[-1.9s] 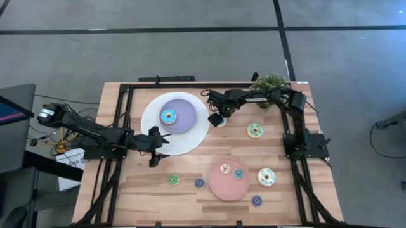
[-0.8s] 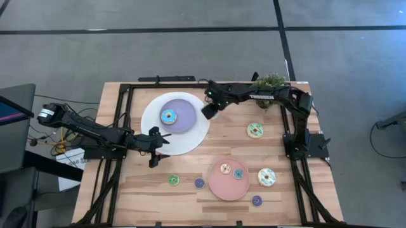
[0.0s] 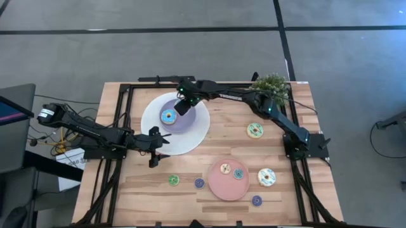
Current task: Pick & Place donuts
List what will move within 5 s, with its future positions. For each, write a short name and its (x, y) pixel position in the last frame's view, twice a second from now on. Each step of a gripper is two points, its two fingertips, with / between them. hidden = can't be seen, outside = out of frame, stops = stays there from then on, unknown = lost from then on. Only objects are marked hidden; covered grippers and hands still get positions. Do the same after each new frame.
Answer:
robot's left gripper: (170, 144)/(170, 156) (170, 144)/(170, 156) (170, 144)/(170, 156) (170, 145)/(170, 157) (170, 145)/(170, 157) (170, 145)/(170, 157) (170, 145)/(170, 157) (170, 145)/(171, 156) (171, 144)/(172, 156) (176, 143)/(176, 155) (176, 138)/(177, 150)
robot's right gripper: (183, 106)/(186, 104) (184, 105)/(187, 103) (184, 106)/(187, 103) (183, 107)/(187, 104) (182, 108)/(188, 103) (182, 112)/(187, 107) (186, 111)/(191, 106) (200, 122)/(203, 117) (217, 146)/(219, 141) (239, 154)/(242, 149) (241, 157)/(244, 153)

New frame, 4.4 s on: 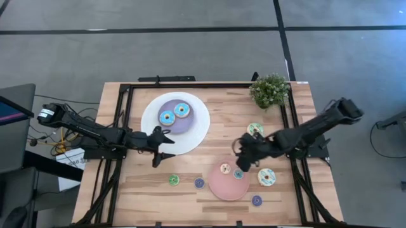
robot's right gripper: (236, 154)/(239, 149) (242, 157)/(245, 153) (233, 170)/(235, 164) (231, 174)/(236, 166) (246, 198)/(254, 190) (250, 208)/(263, 199) (251, 206)/(263, 198) (250, 207)/(261, 200) (251, 206)/(260, 200) (254, 203)/(261, 198) (235, 187)/(242, 181)

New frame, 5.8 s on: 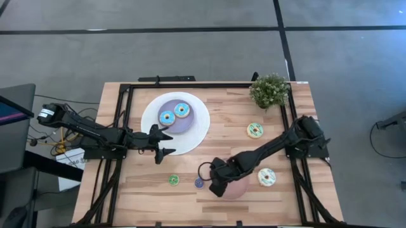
robot's right gripper: (216, 185)/(221, 177) (216, 185)/(221, 177) (216, 183)/(222, 174) (233, 166)/(239, 156) (258, 157)/(266, 150) (251, 138)/(260, 133) (247, 136)/(256, 130) stops

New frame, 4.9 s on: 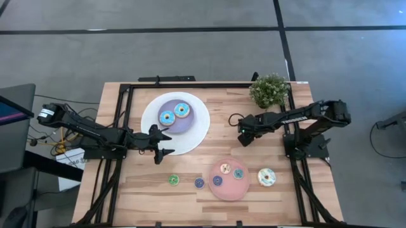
robot's left gripper: (172, 139)/(175, 150) (172, 139)/(175, 150) (173, 139)/(175, 150) (168, 138)/(170, 149) (163, 137)/(165, 149) (163, 137)/(165, 149) (163, 137)/(165, 149) (163, 137)/(165, 149) (162, 136)/(165, 148) (170, 136)/(174, 148) (184, 148)/(186, 161)
robot's right gripper: (249, 136)/(254, 132) (242, 133)/(247, 130) (207, 127)/(210, 123) (177, 125)/(181, 120) (175, 130)/(179, 125) (177, 130)/(180, 125) (177, 131)/(182, 123) (188, 129)/(193, 120) (210, 137)/(214, 128) (240, 145)/(246, 137) (245, 142)/(251, 135)

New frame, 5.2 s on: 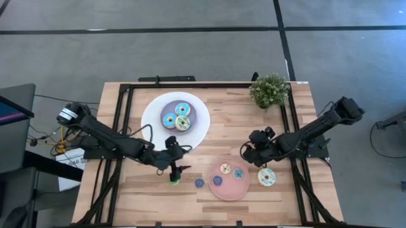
small purple donut: (199, 183) (199, 183) hidden hidden hidden hidden hidden hidden hidden (235, 184) (235, 184)
robot's left gripper: (189, 152)/(191, 166) (200, 167)/(199, 181) (202, 176)/(201, 189) (200, 177)/(199, 190) (200, 178)/(199, 189) (204, 177)/(203, 188) (231, 175)/(229, 186) (236, 182)/(235, 192) (235, 181)/(234, 191) (233, 177)/(232, 190) (232, 176)/(231, 190)

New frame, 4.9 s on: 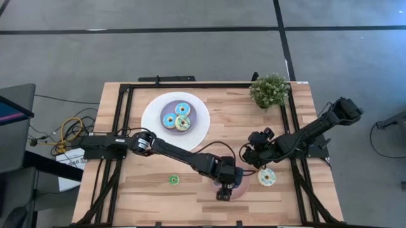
robot's left gripper: (233, 177)/(232, 190) (223, 179)/(221, 193) (211, 185)/(210, 199) (196, 177)/(199, 191) (184, 165)/(186, 179) (190, 162)/(190, 176) (191, 166)/(188, 179) (182, 157)/(179, 170) (170, 152)/(167, 165) stops
robot's right gripper: (244, 145)/(251, 138) (244, 146)/(251, 138) (244, 146)/(250, 138) (243, 146)/(249, 139) (239, 147)/(245, 140) (233, 147)/(240, 140) (234, 148)/(241, 142) (255, 162)/(262, 155) (270, 175)/(278, 168) (268, 176)/(276, 170) (267, 178)/(274, 173)

